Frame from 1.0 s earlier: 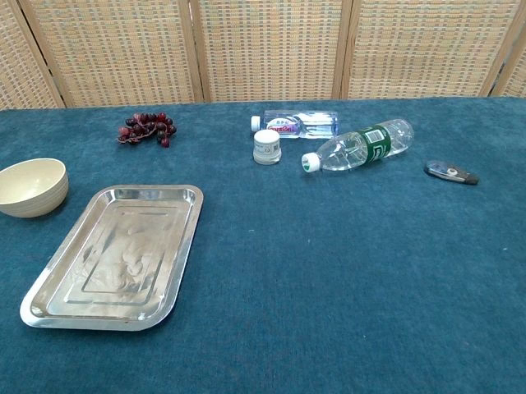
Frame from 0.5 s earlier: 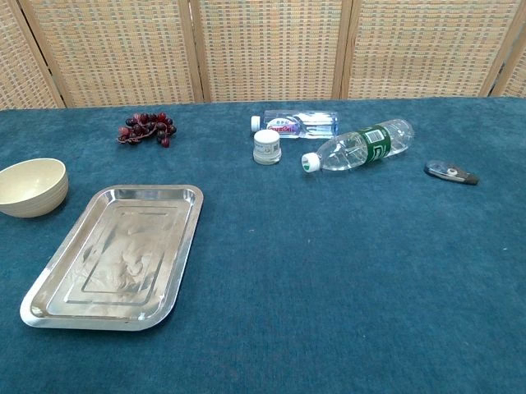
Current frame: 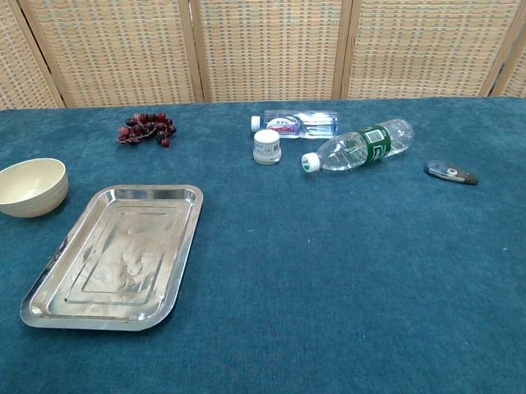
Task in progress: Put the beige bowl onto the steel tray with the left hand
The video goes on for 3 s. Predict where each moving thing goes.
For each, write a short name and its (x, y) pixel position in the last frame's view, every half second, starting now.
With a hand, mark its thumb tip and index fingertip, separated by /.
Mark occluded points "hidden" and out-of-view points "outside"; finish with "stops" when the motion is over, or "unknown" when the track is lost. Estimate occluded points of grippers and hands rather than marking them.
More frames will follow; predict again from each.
beige bowl: (30, 188) (29, 186) (33, 173) (61, 169) (101, 214) (104, 228) (104, 228)
five-fingered robot hand: outside (2, 210)/(2, 189) (12, 201)/(13, 189) (37, 200)/(40, 186) (66, 246)/(83, 222) (58, 270)/(118, 199) outside

